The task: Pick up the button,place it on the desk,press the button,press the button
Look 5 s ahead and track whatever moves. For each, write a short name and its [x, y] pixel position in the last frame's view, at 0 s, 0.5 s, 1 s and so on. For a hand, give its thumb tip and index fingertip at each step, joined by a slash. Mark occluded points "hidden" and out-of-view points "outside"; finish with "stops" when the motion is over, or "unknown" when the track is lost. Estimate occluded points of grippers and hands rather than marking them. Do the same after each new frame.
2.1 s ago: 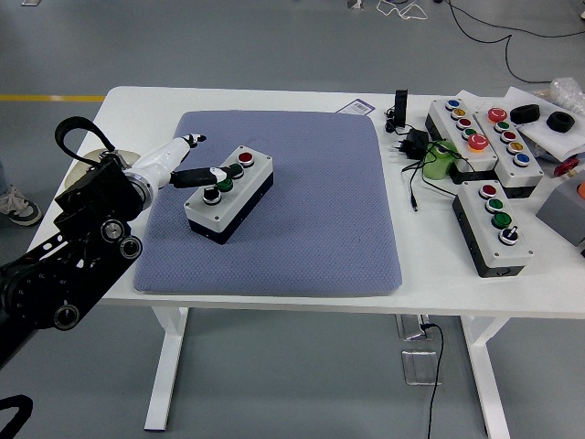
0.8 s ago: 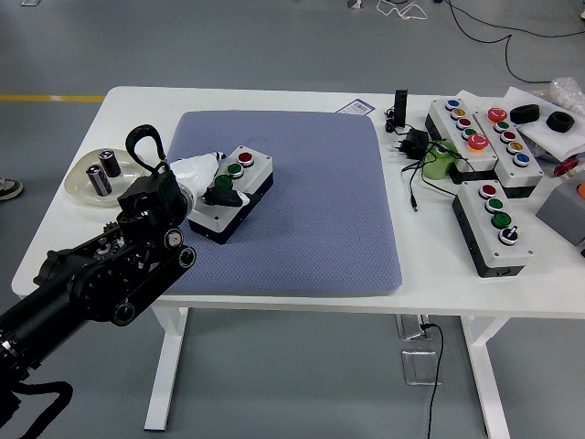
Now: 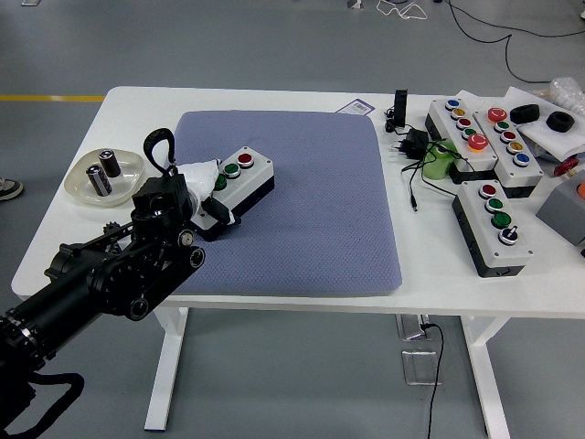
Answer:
grey push-button box: [228, 193] [226, 193] [264, 163] [297, 202] [292, 209] [285, 213] [280, 219] stops
white and black robot hand: [239, 221]/[220, 162] [228, 220]/[214, 164] [261, 193]/[251, 134] [282, 229]/[304, 171] [276, 235]/[296, 179] [271, 239]/[290, 184] [266, 244]/[286, 190] [265, 244]/[288, 186] [272, 234]/[292, 169] [278, 215]/[296, 158] [285, 194]/[302, 153]

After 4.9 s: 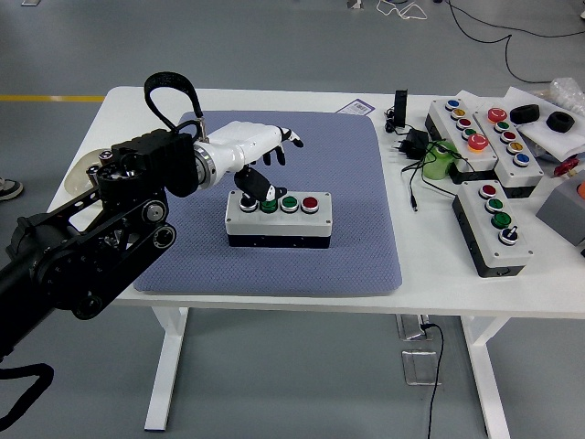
white and black robot hand: [285, 191]/[302, 145] [282, 208]/[303, 182] [294, 219]/[315, 194] [293, 229]/[313, 201] [289, 224]/[310, 198] [281, 214]/[302, 189] [271, 219]/[292, 197] [270, 231]/[290, 205] [270, 216]/[290, 189] [263, 125]/[267, 82] [182, 23]/[189, 37]

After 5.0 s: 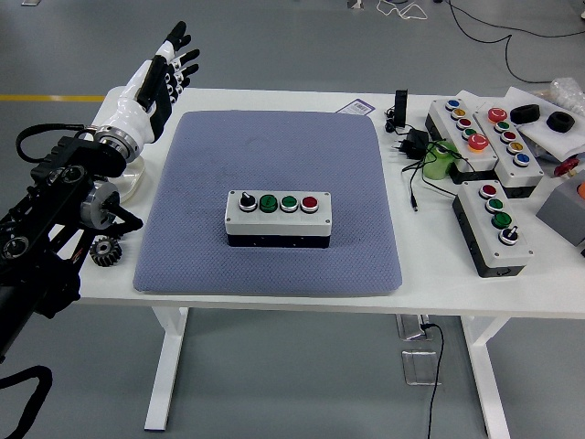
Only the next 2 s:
white and black robot hand: [182, 23]/[189, 37] [142, 34]/[164, 54] [137, 43]/[154, 60] [98, 62]/[117, 78] [77, 75]/[96, 90]

